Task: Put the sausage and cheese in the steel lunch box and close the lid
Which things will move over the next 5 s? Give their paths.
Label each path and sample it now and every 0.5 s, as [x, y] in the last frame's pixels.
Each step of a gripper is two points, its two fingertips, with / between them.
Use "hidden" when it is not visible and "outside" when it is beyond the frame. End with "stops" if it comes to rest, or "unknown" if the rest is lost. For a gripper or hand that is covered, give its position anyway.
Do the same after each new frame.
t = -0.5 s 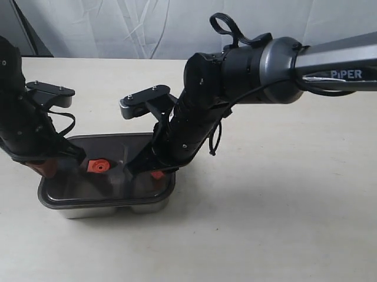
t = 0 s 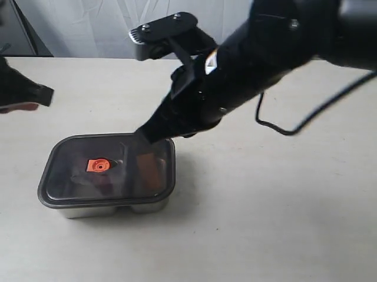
robot's left gripper: [39, 104]/[40, 104] outside outside outside outside outside outside outside outside outside outside
robot's right gripper: [163, 128]/[163, 128] [240, 148]/[240, 148] [242, 151]/[242, 151] outside outside outside outside stops

